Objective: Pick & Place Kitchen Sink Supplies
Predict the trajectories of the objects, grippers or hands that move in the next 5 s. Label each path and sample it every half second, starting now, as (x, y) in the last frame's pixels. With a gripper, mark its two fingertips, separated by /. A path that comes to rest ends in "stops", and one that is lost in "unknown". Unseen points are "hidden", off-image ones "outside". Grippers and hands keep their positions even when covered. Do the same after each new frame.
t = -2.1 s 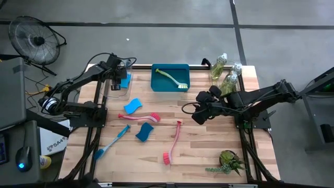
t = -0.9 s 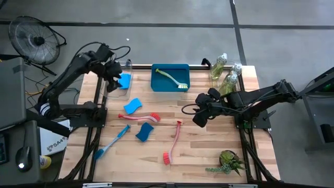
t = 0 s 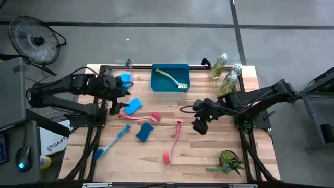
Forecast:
pink dish brush: (172, 145) (172, 145) (172, 145) (172, 144) (171, 144) (172, 144) (173, 145) (174, 146) (174, 139) (174, 132) (179, 120)
robot's left gripper: (130, 94)/(130, 105) (131, 103)/(129, 114) (131, 108)/(128, 120) (131, 109)/(128, 120) (131, 108)/(129, 119) (131, 108)/(129, 119) (131, 107)/(129, 118) (131, 107)/(130, 119) (132, 108)/(131, 119) (135, 107)/(133, 119) (135, 104)/(136, 115)
robot's right gripper: (192, 124)/(195, 118) (183, 140)/(189, 138) (175, 144)/(181, 144) (172, 139)/(178, 140) (172, 134)/(179, 135) (172, 133)/(178, 134) (174, 133)/(178, 134) (175, 133)/(177, 133) (172, 127)/(174, 127) (170, 119)/(172, 119) (173, 107)/(174, 106)

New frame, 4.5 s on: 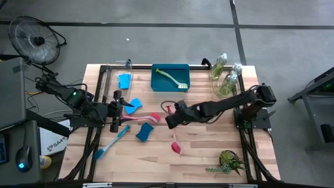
pink dish brush: (174, 131) (179, 119) (184, 109) (189, 103) (194, 101) (193, 101) (187, 100) (182, 99) (181, 98) (180, 97) (181, 95)
robot's left gripper: (135, 107)/(134, 118) (135, 103)/(136, 115) (135, 95)/(139, 106) (156, 90)/(159, 100) (170, 87)/(170, 97) (177, 85)/(176, 93) (177, 81)/(175, 89) (177, 80)/(175, 87) (177, 81)/(176, 84) stops
robot's right gripper: (170, 119)/(172, 118) (173, 106)/(174, 105) (177, 99)/(178, 98) (180, 92)/(180, 90) (191, 96)/(191, 94) (187, 94)/(187, 93) (179, 92)/(180, 90) (176, 90)/(176, 89) (175, 89)/(176, 87) (175, 90)/(175, 88) (175, 92)/(176, 89)

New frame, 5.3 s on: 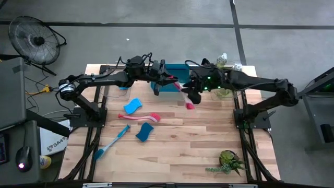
pink dish brush: (183, 93) (181, 84) (180, 74) (176, 72) (173, 73) (174, 73) (176, 70) (178, 74) (176, 76) (176, 78) (175, 79)
robot's left gripper: (178, 78)/(178, 80) (173, 63)/(173, 64) (170, 54)/(170, 55) (166, 51)/(166, 52) (162, 56)/(162, 56) (159, 58)/(160, 58) (162, 54)/(163, 54) (166, 56)/(167, 56) (165, 58)/(165, 58) (163, 63)/(165, 62) (160, 63)/(165, 64)
robot's right gripper: (181, 90)/(182, 87) (198, 82)/(200, 79) (203, 81)/(206, 78) (204, 81)/(206, 78) (204, 79)/(207, 77) (205, 78)/(208, 75) (205, 77)/(208, 75) (205, 78)/(208, 75) (202, 82)/(205, 79) stops

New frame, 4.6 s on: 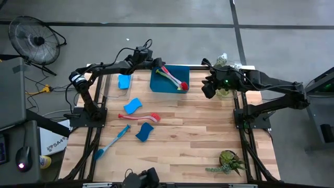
robot's left gripper: (162, 63)/(165, 63) (160, 63)/(165, 64) (157, 62)/(163, 67) (162, 63)/(166, 70) (157, 66)/(159, 75) (152, 80)/(152, 90) (145, 94)/(141, 105) (148, 102)/(143, 112) (148, 105)/(145, 115) (148, 109)/(145, 119) (148, 110)/(147, 121)
robot's right gripper: (202, 81)/(205, 79) (202, 82)/(205, 79) (202, 82)/(205, 79) (202, 82)/(205, 79) (202, 83)/(205, 80) (202, 85)/(204, 81) (201, 86)/(204, 83) stops

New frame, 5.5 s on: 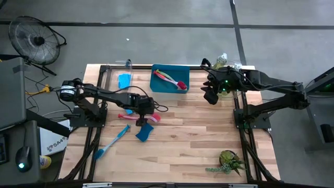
pink dish brush: (141, 118) (141, 118) (141, 117) (146, 107) (151, 97) (156, 88) (160, 78) (164, 67) (166, 69) stops
robot's left gripper: (149, 109)/(148, 119) (149, 111)/(148, 120) (149, 115)/(148, 119) (149, 116)/(148, 118) (153, 113)/(152, 115) (163, 91)/(162, 93) (163, 77)/(162, 79) (170, 69)/(170, 71) (171, 73)/(171, 74) (171, 72)/(170, 74) (169, 72)/(168, 74)

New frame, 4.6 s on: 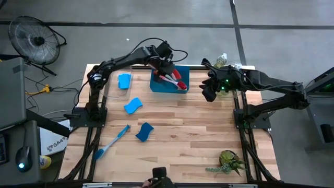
pink dish brush: (165, 68) (168, 70) (171, 72) (172, 74) stops
robot's left gripper: (170, 71)/(169, 73) (169, 73)/(168, 75) (178, 75)/(177, 77) (177, 76)/(177, 78) (178, 75)/(176, 80) (176, 74)/(173, 79) (167, 78)/(164, 84) (164, 92)/(161, 97) (160, 95)/(156, 102) (153, 95)/(149, 102) (139, 108)/(136, 115)
robot's right gripper: (199, 86)/(202, 83) (200, 84)/(203, 81) (200, 82)/(203, 79) (200, 82)/(203, 79) (200, 82)/(203, 79) (200, 83)/(203, 80) (199, 86)/(202, 83) (199, 88)/(201, 85) (200, 89)/(202, 86) (199, 93)/(201, 89) (195, 99)/(198, 96)

